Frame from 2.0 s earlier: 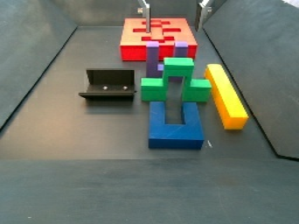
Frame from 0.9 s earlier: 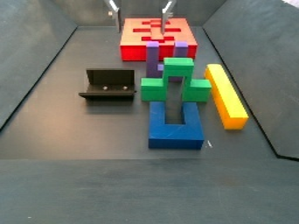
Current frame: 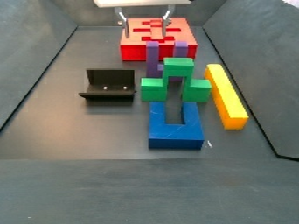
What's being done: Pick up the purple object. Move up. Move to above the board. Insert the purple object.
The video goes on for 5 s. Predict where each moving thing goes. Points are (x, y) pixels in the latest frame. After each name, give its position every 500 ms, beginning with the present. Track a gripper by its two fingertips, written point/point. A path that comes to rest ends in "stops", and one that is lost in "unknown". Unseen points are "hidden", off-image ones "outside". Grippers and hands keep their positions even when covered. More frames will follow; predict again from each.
purple U-shaped block: (166, 62) (166, 62) (166, 62) (166, 60) (166, 60) (167, 57) (167, 55) (170, 22) (173, 1) hidden hidden
gripper: (127, 36)/(161, 35) (133, 43)/(166, 41) (135, 53)/(167, 51) (144, 54)/(158, 53) (144, 54)/(158, 53) (144, 51)/(158, 50) (144, 49)/(158, 49) (144, 6)/(161, 5) outside outside outside

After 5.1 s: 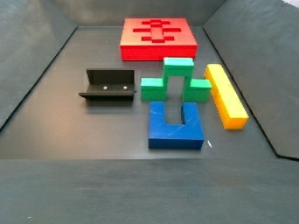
purple U-shaped block: hidden hidden hidden hidden hidden (156, 1) (158, 5) (159, 10) (158, 10) (155, 10) (155, 12)
gripper: outside outside outside outside outside outside outside (142, 0)/(153, 0) outside stops

